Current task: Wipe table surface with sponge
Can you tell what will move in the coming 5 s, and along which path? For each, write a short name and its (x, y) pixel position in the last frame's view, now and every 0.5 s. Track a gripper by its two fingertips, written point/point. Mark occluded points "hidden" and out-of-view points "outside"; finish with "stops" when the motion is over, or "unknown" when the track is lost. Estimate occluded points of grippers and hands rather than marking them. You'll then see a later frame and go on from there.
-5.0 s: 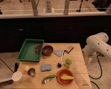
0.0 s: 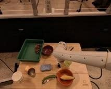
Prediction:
robot's right gripper: (63, 68)/(59, 57) (61, 69)/(57, 57) (59, 69)/(55, 58) (58, 70)/(53, 59) (56, 71)/(52, 60) (54, 71)/(50, 61) (53, 72)/(49, 61) (52, 72)/(48, 61) (51, 72)/(48, 61) (50, 71)/(47, 62) (50, 70)/(47, 62)

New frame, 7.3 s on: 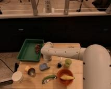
blue sponge: (44, 67) (45, 67) (46, 65) (46, 63) (46, 62) (45, 66) (48, 67) (49, 64) (45, 63) (45, 66) (47, 68)
robot's right gripper: (47, 65)/(47, 64) (48, 66)/(47, 64) (49, 64)/(49, 63) (51, 61)/(51, 61) (48, 60)/(48, 60) (47, 64)/(46, 64) (50, 66)/(50, 65) (53, 62)/(53, 62) (49, 61)/(48, 60) (46, 64)/(45, 64) (50, 66)/(49, 66)

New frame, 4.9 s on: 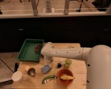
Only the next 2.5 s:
blue sponge: (46, 69) (49, 65) (47, 64) (44, 67) (48, 69) (50, 65)
robot's right gripper: (49, 66)/(48, 66) (52, 63)/(52, 63) (51, 61)/(50, 60) (46, 65)/(46, 64) (50, 66)/(50, 66) (53, 63)/(53, 62)

